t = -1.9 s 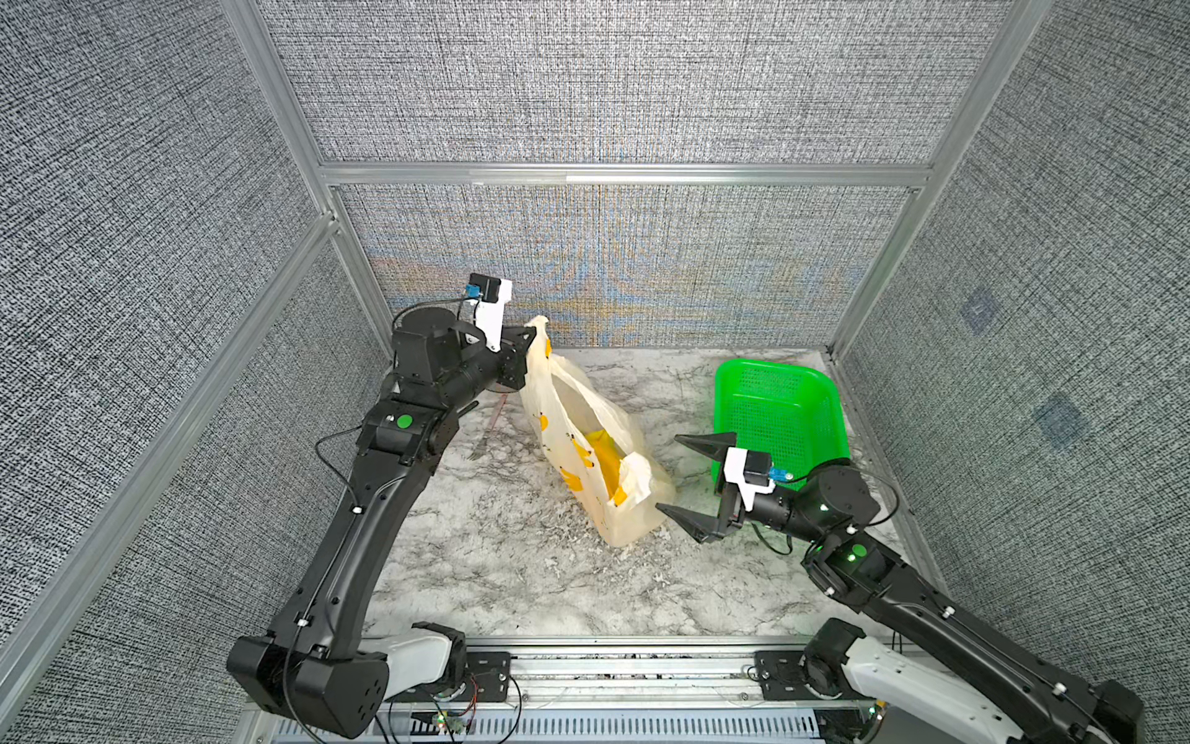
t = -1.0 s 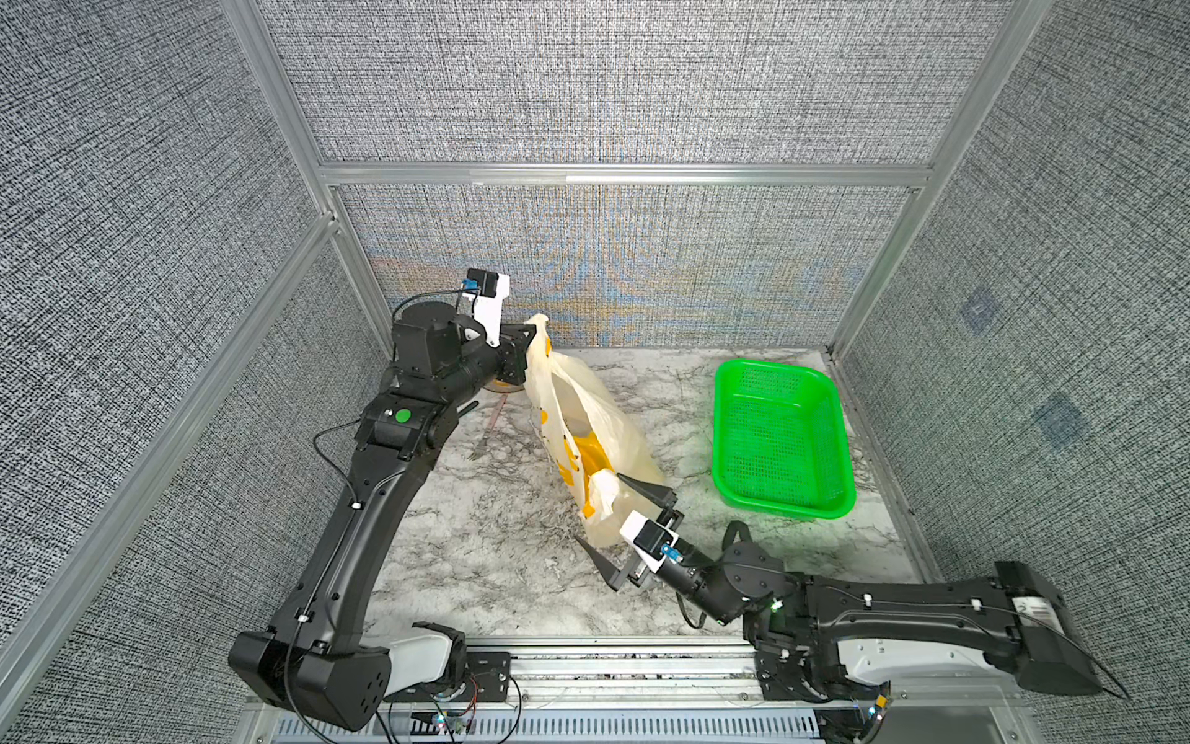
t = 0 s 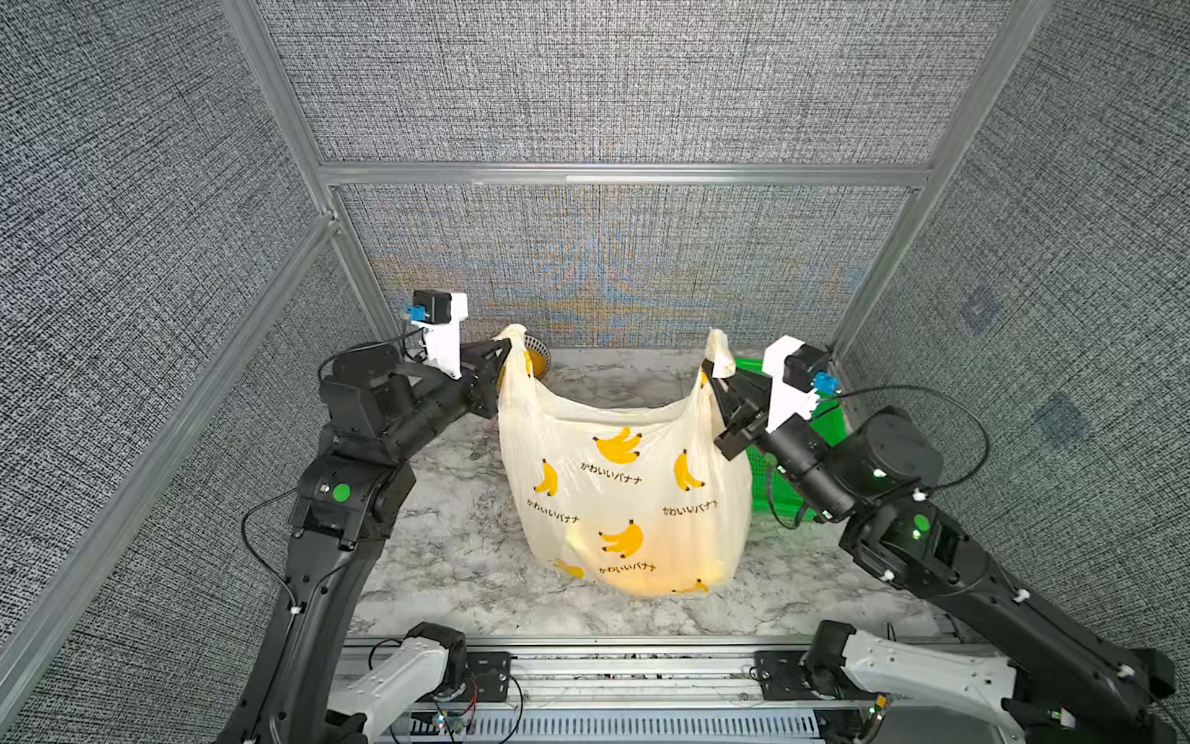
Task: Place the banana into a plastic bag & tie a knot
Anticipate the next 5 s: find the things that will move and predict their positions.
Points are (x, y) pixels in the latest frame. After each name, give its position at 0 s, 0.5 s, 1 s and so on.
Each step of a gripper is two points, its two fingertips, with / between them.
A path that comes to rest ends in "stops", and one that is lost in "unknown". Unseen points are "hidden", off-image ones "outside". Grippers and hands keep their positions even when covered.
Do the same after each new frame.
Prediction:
banana-print plastic bag: (625, 482) (623, 491) (625, 465) (629, 461) (633, 456) (641, 450) (643, 448) (646, 450) (647, 450) (646, 454) (640, 472)
yellow banana: hidden (627, 564) (638, 517) (638, 517) (638, 517) (638, 511) (638, 510) (639, 511) (640, 511) (640, 511) hidden
robot's left gripper: (509, 341)/(510, 342) (539, 362)/(540, 363) (551, 364)/(552, 364) (525, 390)/(560, 414) (513, 396)/(540, 420) (517, 372)/(543, 393) (560, 331)/(580, 353) (625, 339)/(633, 361) (629, 334)/(639, 354) (640, 358)/(641, 358) (643, 421)/(643, 421)
robot's right gripper: (700, 361)/(702, 360) (686, 373)/(687, 373) (675, 392)/(676, 391) (682, 377)/(683, 376) (686, 376)/(687, 375) (687, 376)/(687, 375) (683, 380)/(684, 380) (682, 379)/(683, 379) (683, 381)/(684, 380) (685, 382)/(686, 381) (666, 398)/(670, 391)

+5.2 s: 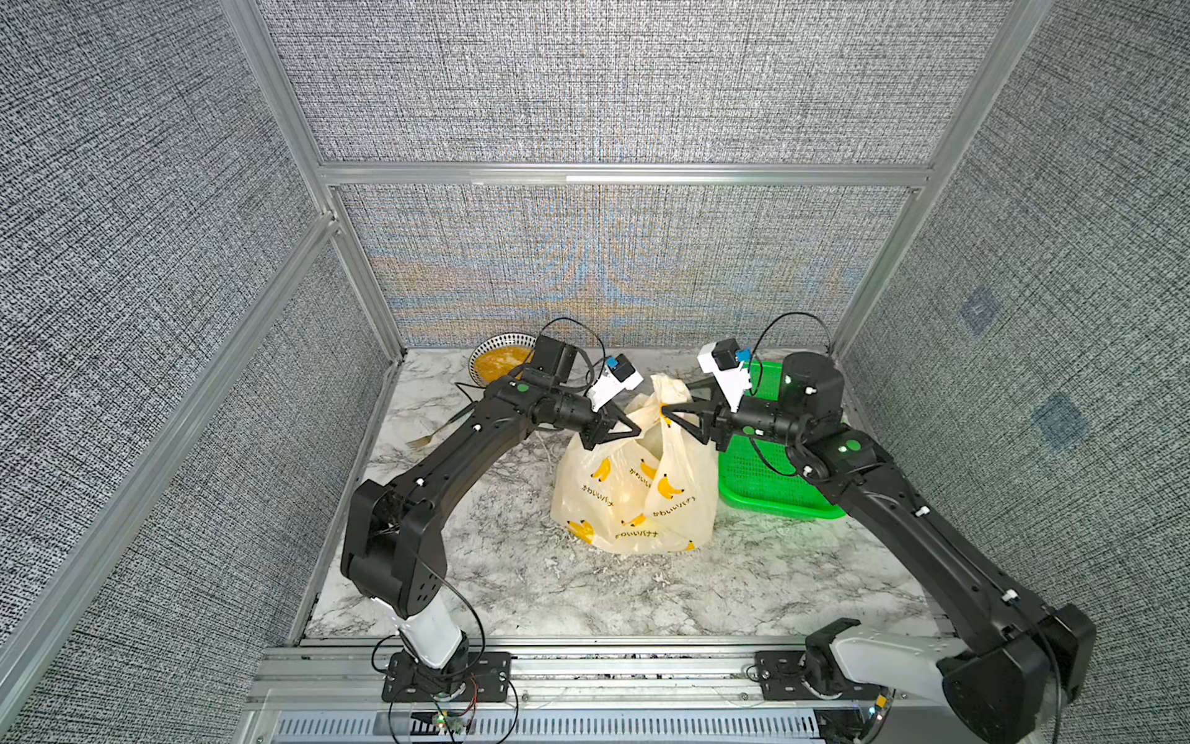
robot's right gripper: (663, 408)/(673, 391) (694, 410)/(705, 389) (683, 414)/(696, 397) (669, 425)/(683, 405) (652, 433)/(655, 428) (668, 448)/(689, 417) (688, 431)/(699, 400) (680, 448)/(679, 414) (690, 457)/(687, 420) (678, 472)/(674, 428) (667, 463)/(671, 427)

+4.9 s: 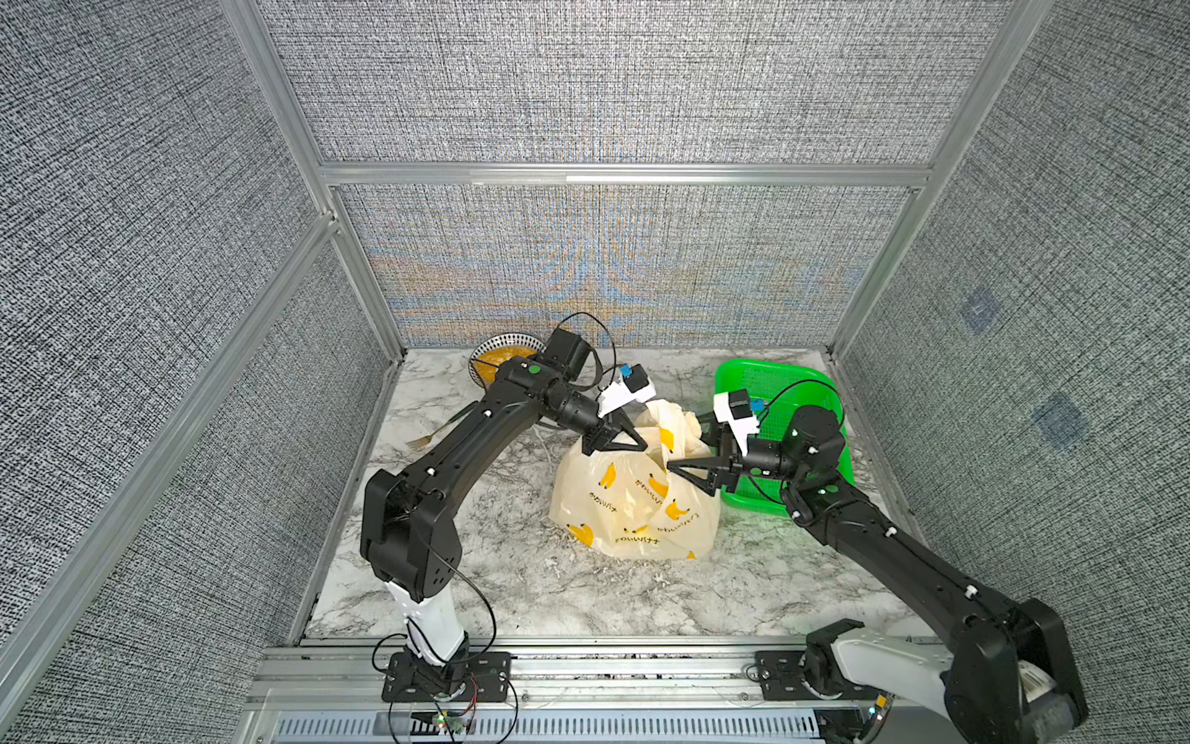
robot's left gripper: (646, 447)/(646, 448) (649, 450)/(649, 451) (632, 438)/(639, 466) (612, 401)/(639, 435) (625, 393)/(644, 419) (598, 398)/(633, 439) (607, 399)/(640, 445) (626, 382)/(650, 430) (631, 389)/(651, 439) (642, 400)/(651, 447) (647, 396)/(652, 434)
robot's right gripper: (667, 464)/(671, 428) (668, 455)/(671, 431) (669, 441)/(670, 439) (659, 427)/(659, 427) (653, 416)/(653, 415) (653, 415)/(653, 415) (648, 419)/(648, 418) (649, 423)/(649, 423) (651, 427)/(651, 427) (649, 430)/(649, 430) (647, 437)/(647, 437)

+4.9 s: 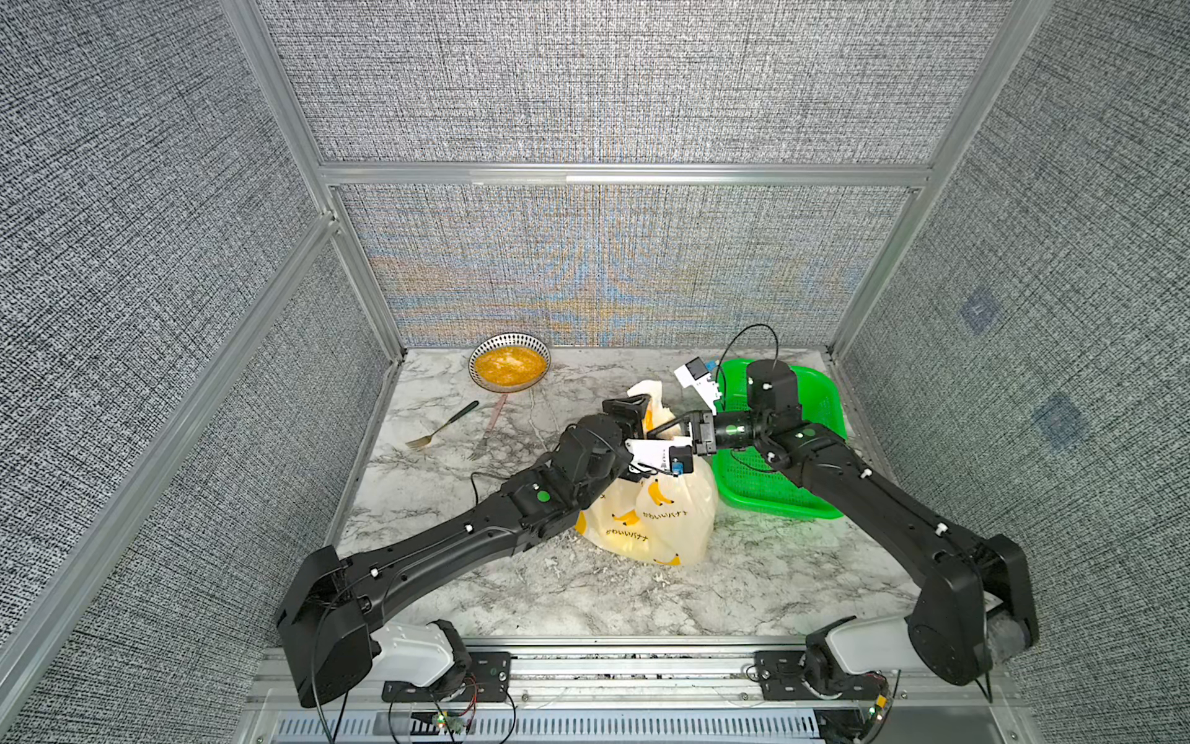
banana-print plastic bag: (645, 487) (644, 491) (643, 496) (640, 501) stops
robot's left gripper: (646, 396)/(652, 437) (646, 400)/(648, 434) (642, 425)/(642, 426) (640, 441)/(640, 442) (642, 452)/(643, 454) (646, 455)/(647, 457) (645, 459)/(645, 461) (634, 470)/(634, 472) (606, 440)/(617, 473) (583, 466)/(595, 477) (613, 467)/(631, 479)
robot's right gripper: (647, 436)/(647, 436) (648, 441)/(648, 441) (647, 441)/(647, 441) (652, 446)/(651, 442) (673, 460)/(675, 426) (652, 476)/(653, 436) (641, 485)/(642, 455) (633, 472)/(634, 469) (632, 463)/(632, 462) (633, 455)/(633, 454) (631, 467)/(631, 466)

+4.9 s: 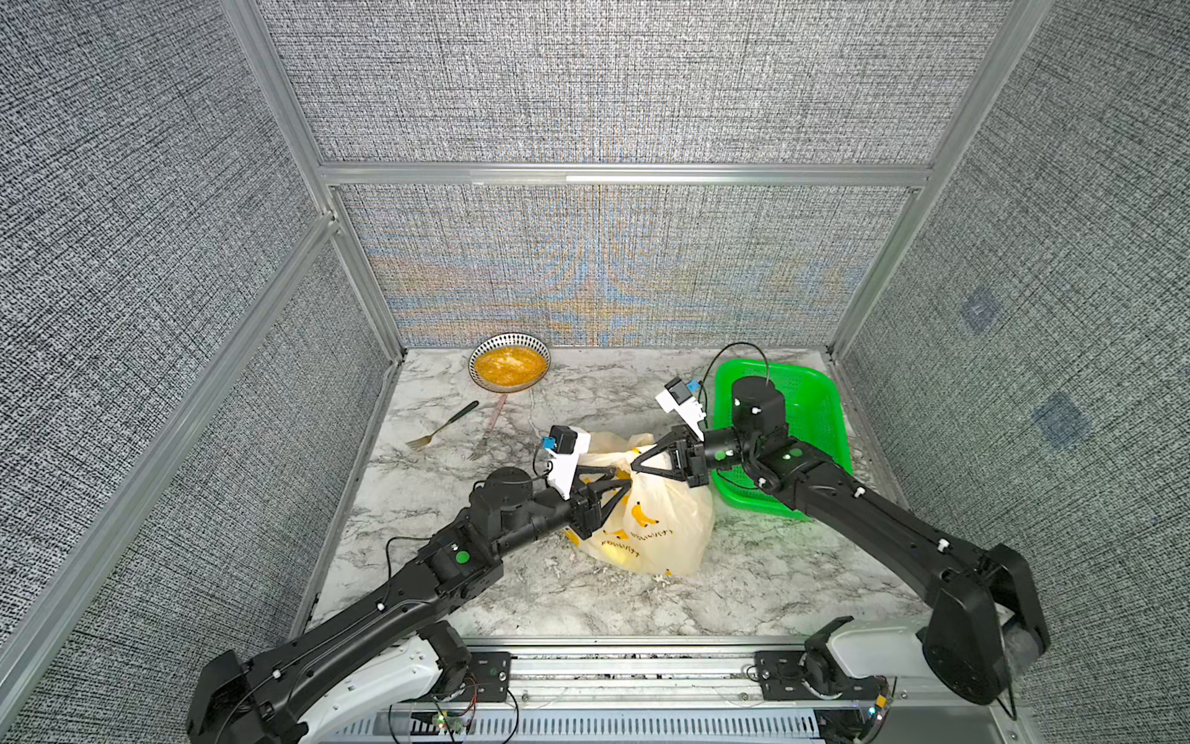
robot's left gripper: (614, 471)/(629, 482) (619, 460)/(633, 471) (632, 463)/(638, 473) (624, 473)/(631, 491) (630, 464)/(642, 479) (627, 467)/(645, 489) (634, 469)/(639, 478) (640, 463)/(641, 464) stops
robot's right gripper: (631, 465)/(631, 465) (631, 466)/(631, 466) (638, 465)/(637, 464) (638, 454)/(638, 453) (639, 459)/(639, 458) (642, 459)/(641, 458) (642, 460)/(642, 459) (644, 461)/(643, 456) (692, 448)/(695, 443) (686, 465)/(685, 460) (668, 472)/(668, 464)

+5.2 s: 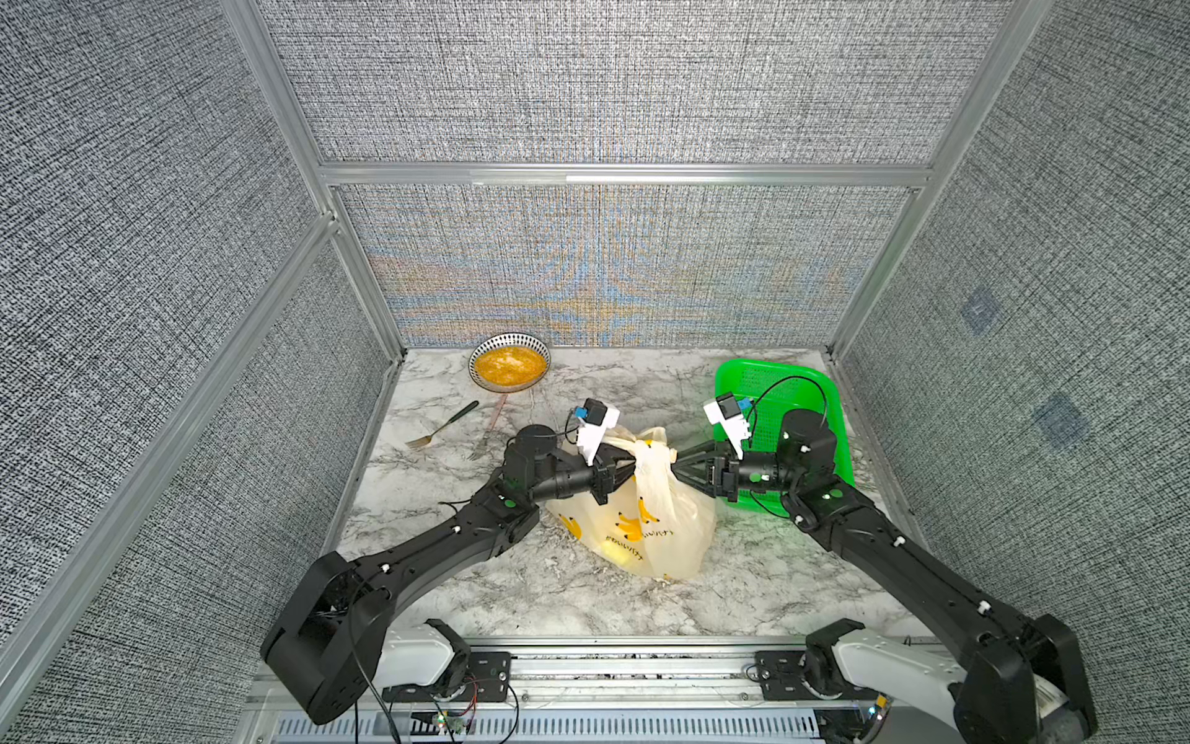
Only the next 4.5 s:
banana-print plastic bag: (642, 508) (642, 508) (643, 506) (645, 504) (636, 493) (640, 474) (640, 450) (640, 435) stops
yellow banana: (623, 545) (623, 545) (625, 545) (627, 545) (634, 545) (640, 526) (635, 502) (633, 484) (629, 477) (620, 475)
robot's left gripper: (648, 459)/(648, 460) (648, 459)/(648, 460) (649, 461)/(649, 461) (640, 468)/(640, 469) (615, 482)/(616, 482) (595, 466)/(596, 466) (574, 435)/(575, 435) (553, 412)/(554, 412) (537, 402)/(538, 402) (539, 399)/(540, 399)
robot's right gripper: (666, 469)/(667, 461) (659, 464)/(660, 457) (661, 456)/(661, 455) (674, 436)/(675, 436) (689, 424)/(690, 423) (713, 400)/(714, 400) (736, 383)/(737, 383) (753, 383)/(754, 383) (752, 382)/(753, 382) (738, 391)/(738, 391)

